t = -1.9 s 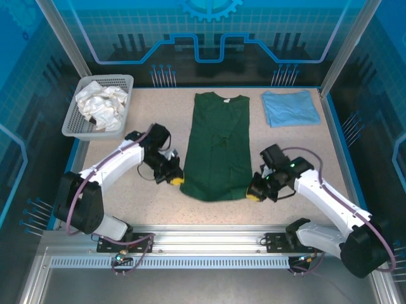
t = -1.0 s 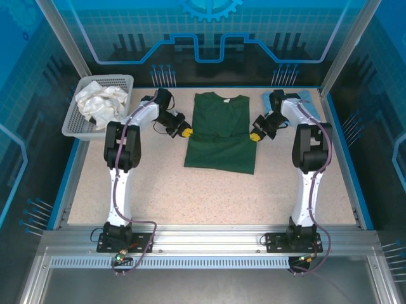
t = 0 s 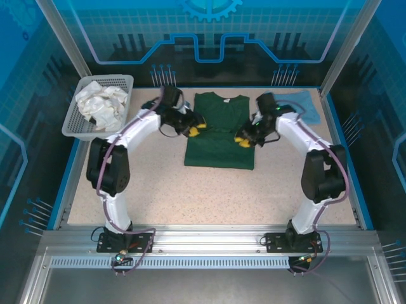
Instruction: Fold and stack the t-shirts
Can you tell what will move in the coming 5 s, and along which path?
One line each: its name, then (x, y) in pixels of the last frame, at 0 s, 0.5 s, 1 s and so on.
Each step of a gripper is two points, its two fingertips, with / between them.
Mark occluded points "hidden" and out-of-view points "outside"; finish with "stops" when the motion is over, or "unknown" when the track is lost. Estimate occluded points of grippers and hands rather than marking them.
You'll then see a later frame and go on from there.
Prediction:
dark green t-shirt: (220, 132) (215, 141) (207, 162) stops
robot's left gripper: (198, 132)/(204, 126) (196, 173)/(201, 169) (181, 192)/(189, 188) (190, 176)/(197, 173) (190, 159)/(197, 154) (202, 149)/(206, 147) (204, 160)/(210, 157) (170, 153)/(183, 142) (162, 202)/(173, 193) (168, 203)/(175, 194) (171, 202)/(175, 196)
robot's right gripper: (237, 140)/(241, 143) (225, 173)/(228, 175) (227, 179)/(231, 180) (232, 168)/(234, 168) (227, 150)/(233, 152) (232, 146)/(236, 149) (228, 153)/(234, 156) (229, 159)/(240, 165) (236, 195)/(247, 201) (235, 197)/(245, 204) (234, 198)/(239, 201)

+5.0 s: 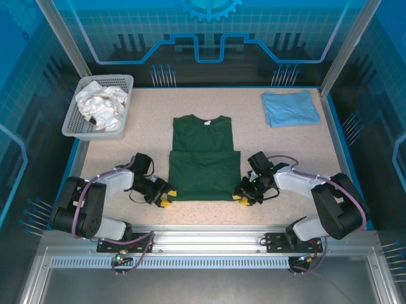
dark green t-shirt: (204, 160) (204, 166) (205, 168) (206, 158) (207, 147) (207, 144) (207, 146) (205, 161) (203, 168) stops
robot's left gripper: (171, 202)/(175, 196) (169, 198)/(170, 197) (168, 205)/(168, 204) (177, 165)/(177, 164) (176, 128)/(177, 126) (173, 121)/(181, 110) (193, 158)/(200, 154) (182, 181)/(194, 175) (193, 141)/(194, 141) (174, 149)/(182, 144) (195, 158)/(199, 156)
robot's right gripper: (234, 198)/(239, 201) (237, 200)/(237, 200) (238, 212)/(239, 212) (241, 170)/(241, 170) (236, 127)/(237, 128) (240, 120)/(248, 127) (216, 157)/(222, 161) (221, 178)/(229, 182) (215, 142)/(217, 142) (222, 145)/(226, 148) (212, 153)/(216, 155)

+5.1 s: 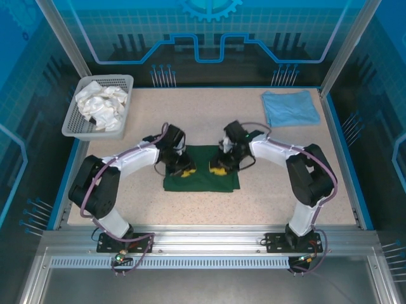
dark green t-shirt: (201, 168) (200, 170) (200, 171) (202, 171) (204, 172) (204, 172) (204, 172) (202, 174) (222, 142) (249, 120) (272, 103)
robot's left gripper: (190, 173)/(194, 171) (171, 185)/(177, 180) (202, 181)/(203, 181) (176, 191)/(180, 190) (153, 185)/(164, 182) (177, 172)/(188, 167) (176, 176)/(188, 171) (175, 176)/(188, 170) (165, 168)/(184, 159) (155, 183)/(174, 173) (153, 186)/(173, 175)
robot's right gripper: (211, 170)/(215, 172) (225, 191)/(232, 193) (214, 194)/(217, 195) (219, 198)/(222, 199) (226, 177)/(237, 183) (231, 157)/(247, 161) (221, 173)/(237, 173) (223, 174)/(226, 174) (242, 135)/(243, 135) (258, 106)/(259, 106) (279, 94)/(280, 94)

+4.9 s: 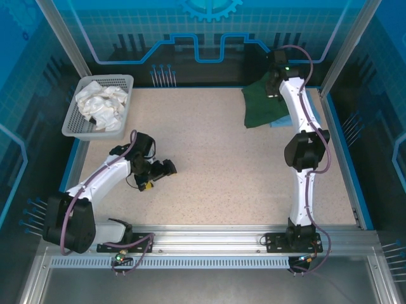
dark green t-shirt: (270, 103) (277, 103) (283, 105) (288, 108) stops
robot's left gripper: (153, 185)/(173, 175) (153, 187)/(173, 177) (151, 190)/(171, 179) (149, 191)/(169, 178) (148, 150)/(168, 138) (102, 158)/(124, 147) (101, 171)/(123, 161) (109, 151)/(130, 143) (113, 147)/(135, 141) (120, 147)/(141, 143) (131, 145)/(152, 144)
robot's right gripper: (278, 93)/(279, 93) (289, 94)/(290, 94) (299, 96)/(300, 96) (308, 98)/(329, 101) (294, 109)/(314, 117) (265, 145)/(287, 145) (264, 147)/(286, 146) (266, 144)/(288, 142) (263, 145)/(285, 141) (257, 147)/(278, 142) (260, 143)/(281, 138)

